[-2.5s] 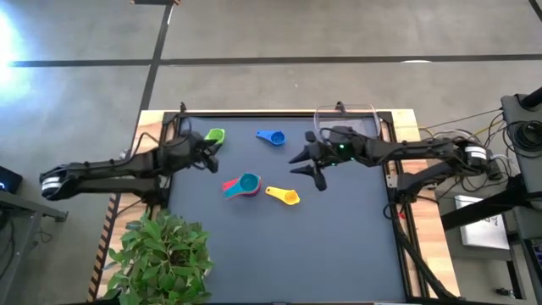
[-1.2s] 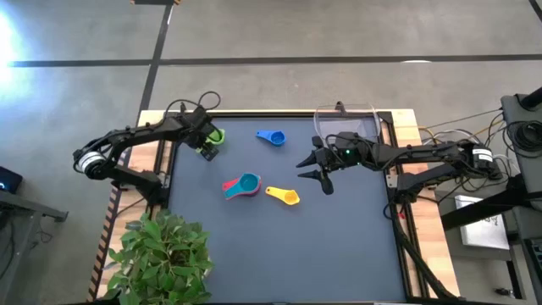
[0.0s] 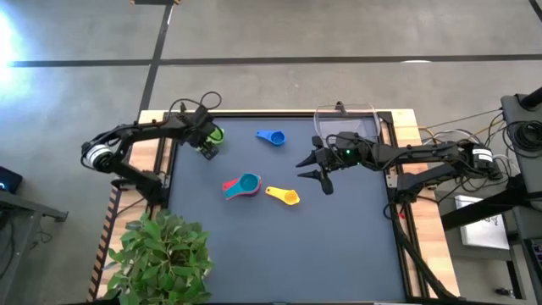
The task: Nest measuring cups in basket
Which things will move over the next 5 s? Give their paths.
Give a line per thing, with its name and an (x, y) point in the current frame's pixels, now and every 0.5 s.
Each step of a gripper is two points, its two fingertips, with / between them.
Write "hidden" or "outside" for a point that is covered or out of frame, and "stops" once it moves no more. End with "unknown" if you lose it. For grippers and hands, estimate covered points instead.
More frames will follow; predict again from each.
green measuring cup: (213, 138) (215, 138) (217, 137) (226, 150) (235, 166) (240, 175) (243, 180) (244, 181) (250, 183) (256, 182) (255, 183)
red measuring cup: (243, 185) (243, 185) (243, 185) (243, 185) (243, 185) (243, 185) (243, 185) (247, 183) (252, 183) stops
robot's left gripper: (203, 141)/(210, 148) (206, 144)/(210, 148) (210, 144)/(214, 148) (220, 159)/(223, 163) (228, 177)/(230, 182) (233, 184)/(235, 189) (235, 187)/(237, 192) (237, 190)/(239, 196) (241, 188)/(243, 195) (248, 178)/(249, 186) (247, 157)/(249, 165)
robot's right gripper: (298, 174)/(296, 166) (298, 173)/(296, 166) (298, 173)/(296, 166) (298, 173)/(296, 166) (297, 173)/(296, 165) (297, 171)/(296, 164) (297, 171)/(296, 164) (298, 172)/(297, 165) (298, 172)/(297, 165) (297, 171)/(296, 164) (297, 156)/(298, 149)

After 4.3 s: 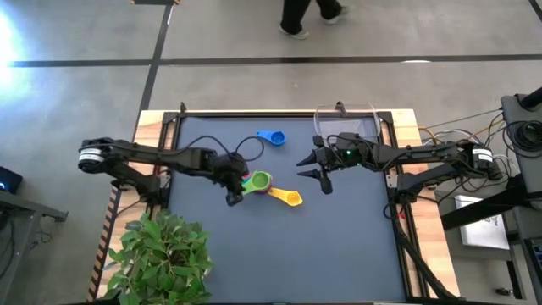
robot's left gripper: (243, 182)/(245, 190) (249, 169)/(250, 177) (244, 150)/(246, 158) (245, 144)/(249, 151) stops
robot's right gripper: (298, 172)/(297, 165) (297, 166)/(297, 159) (292, 151)/(293, 145) (278, 146)/(280, 140) (275, 140)/(276, 135) (276, 141)/(277, 139) (277, 138)/(278, 137) (282, 133)/(286, 128) (283, 134)/(287, 130) (284, 135)/(287, 131) (281, 136)/(284, 133)

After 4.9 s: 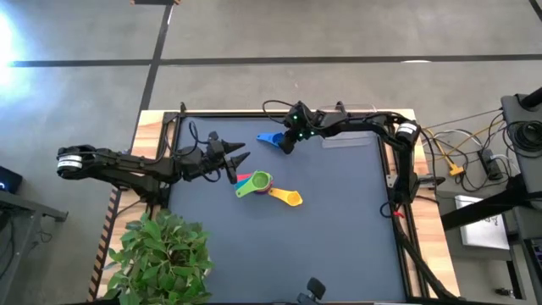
blue measuring cup: (272, 139) (272, 139) (272, 138) (272, 141) (273, 147) (273, 143) (272, 149) (272, 154) (273, 151) (269, 159) (262, 169)
robot's right gripper: (281, 136)/(284, 133) (281, 136)/(284, 134) (281, 138)/(284, 135) (282, 139)/(284, 137) (282, 137)/(282, 137) (281, 133)/(281, 133) (283, 143)/(283, 143) (279, 147)/(282, 142) (284, 144)/(284, 143) (278, 144)/(278, 144) (267, 159)/(267, 159)

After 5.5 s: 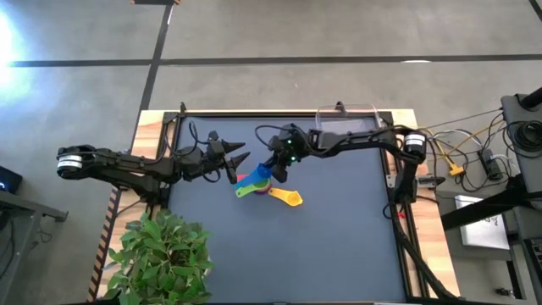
yellow measuring cup: (287, 197) (287, 197) (287, 197) (287, 197) (287, 197) (287, 197) (287, 197) (288, 200) (284, 196) (275, 187) (267, 179)
robot's right gripper: (264, 165)/(264, 165) (264, 164)/(264, 164) (264, 166)/(265, 162) (274, 170)/(274, 163) (291, 190)/(292, 183) (294, 195)/(296, 190) (295, 195)/(296, 191) (296, 193)/(296, 193) (296, 195)/(296, 195) (294, 189)/(294, 189) (276, 170)/(276, 170)

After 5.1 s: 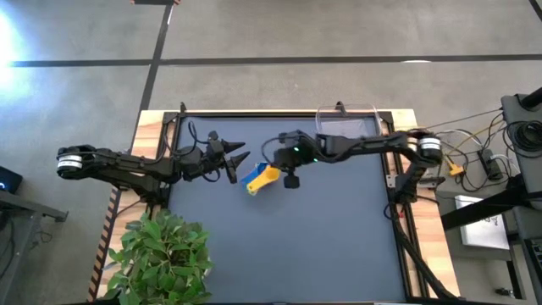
robot's left gripper: (246, 144)/(250, 151) (246, 144)/(250, 152) (246, 144)/(250, 151) (249, 154)/(253, 160) (250, 161)/(256, 173) (254, 170)/(262, 183) (250, 173)/(260, 187) (248, 167)/(257, 182) (258, 161)/(266, 176) (262, 171)/(262, 171) (266, 175)/(266, 175)
robot's right gripper: (271, 166)/(271, 166) (263, 162)/(263, 162) (267, 164)/(267, 159) (285, 173)/(285, 167) (306, 172)/(305, 166) (310, 176)/(310, 170) stops

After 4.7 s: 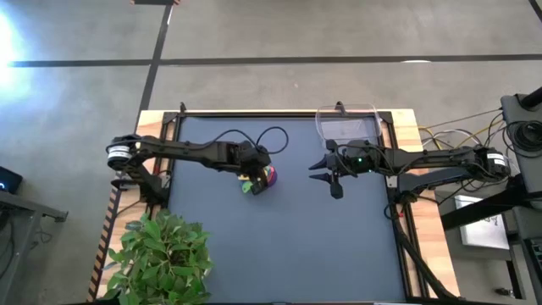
yellow measuring cup: (256, 173) (262, 173) (264, 174) stops
robot's left gripper: (263, 171)/(263, 171) (267, 175)/(267, 175) (265, 170)/(265, 171) (258, 164)/(264, 181) (258, 162)/(263, 182) (255, 161)/(258, 181) (254, 165)/(257, 183) (253, 168)/(256, 185) (252, 172)/(258, 189) (250, 170)/(259, 186) (250, 158)/(258, 176)

